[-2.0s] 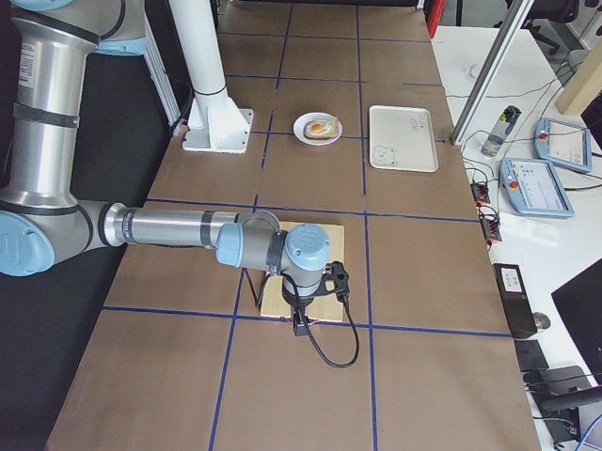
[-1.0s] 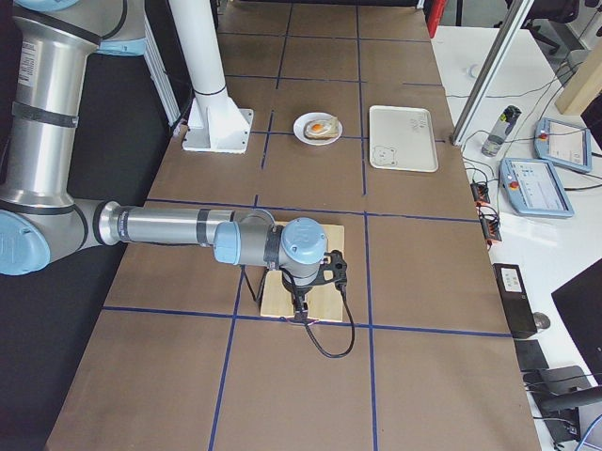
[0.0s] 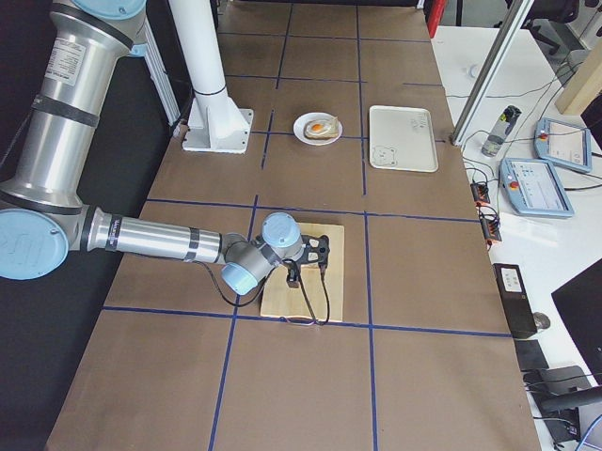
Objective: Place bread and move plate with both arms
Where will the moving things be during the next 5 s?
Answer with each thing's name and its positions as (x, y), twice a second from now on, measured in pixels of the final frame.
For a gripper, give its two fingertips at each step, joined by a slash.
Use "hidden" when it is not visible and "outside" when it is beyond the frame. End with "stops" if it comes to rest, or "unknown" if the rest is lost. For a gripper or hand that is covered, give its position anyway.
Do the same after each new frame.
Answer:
plain bread slice: (310, 257) (310, 257) (311, 256) (311, 252) (311, 249) (311, 235) (313, 210) (323, 173) (331, 137) (332, 119) (329, 113)
robot's right gripper: (300, 253)/(298, 281) (301, 249)/(298, 272) (300, 250)/(297, 269) (299, 257)/(298, 263) (299, 255)/(298, 257) (296, 242)/(296, 243) (300, 218)/(300, 219) (318, 179)/(318, 179) (330, 136)/(330, 137) (324, 114)/(323, 114) (321, 111)/(321, 111)

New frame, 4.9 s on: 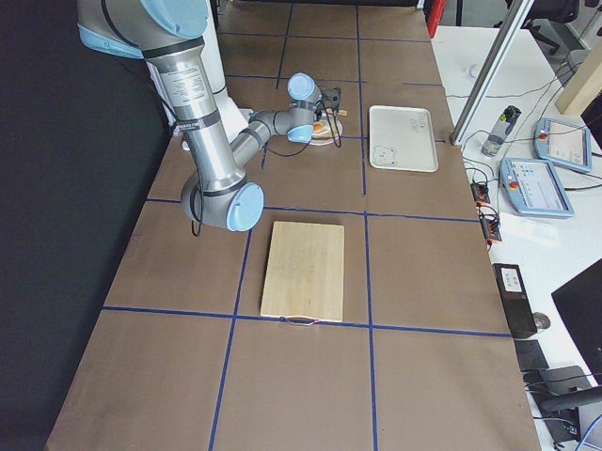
plain bread slice: (330, 112) (327, 117) (325, 120) stops
robot's left gripper: outside outside outside outside outside outside outside outside (339, 3)/(334, 5) (334, 29)/(330, 30) (332, 63)/(330, 63)
robot's right gripper: (322, 110)/(322, 111) (319, 118)/(319, 118) (317, 124)/(317, 124) (317, 125)/(316, 132) (333, 132)/(330, 153) (348, 158)/(347, 180) (336, 211)/(341, 236) (321, 259)/(332, 287) (291, 290)/(299, 322) stops

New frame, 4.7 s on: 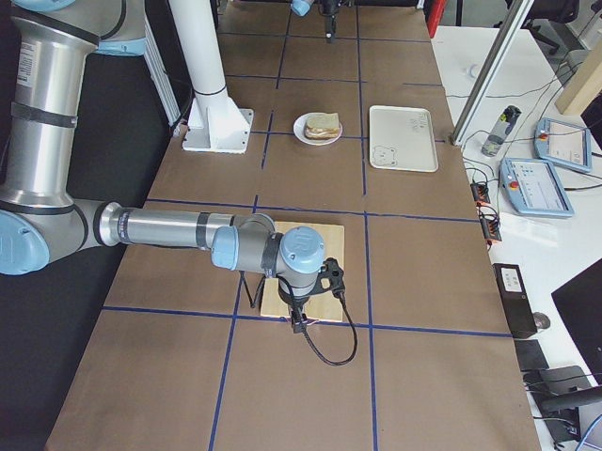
plain bread slice: (323, 122) (323, 122) (323, 122) (323, 122) (322, 123) (322, 125) (321, 127) (332, 121) (343, 114) (356, 109) (387, 120)
white round plate: (318, 129) (318, 129) (318, 129) (318, 129) (318, 129) (318, 131) (318, 132) (328, 126) (339, 119) (352, 114) (383, 123)
bread slice with fried egg: (322, 129) (322, 129) (322, 129) (322, 129) (321, 129) (321, 131) (320, 133) (331, 127) (342, 120) (355, 115) (386, 124)
robot's left gripper: (333, 45)/(330, 45) (329, 81)/(327, 80) (321, 103)/(320, 100) (317, 111)/(315, 108) (317, 115)/(316, 113) (317, 118)/(317, 117) (317, 118)/(317, 118) (316, 115)/(316, 115) (320, 105)/(320, 104) (347, 100)/(348, 99) (385, 107)/(386, 107)

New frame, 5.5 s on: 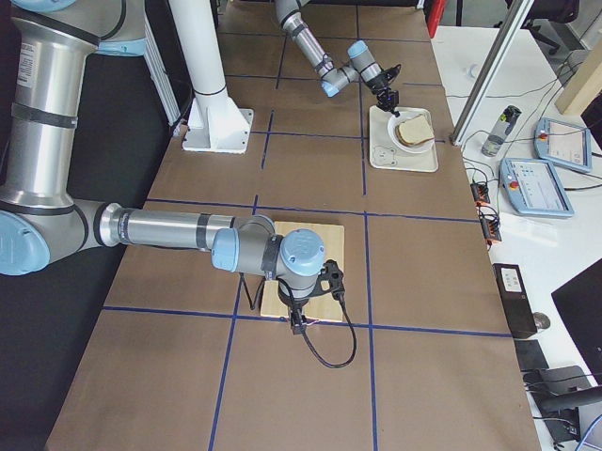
robot's left gripper: (398, 118)/(399, 117) (394, 120)/(401, 116) (384, 111)/(395, 107) (371, 83)/(378, 87) (363, 43)/(359, 55) (356, 4)/(348, 15) outside outside/(317, 1) stops

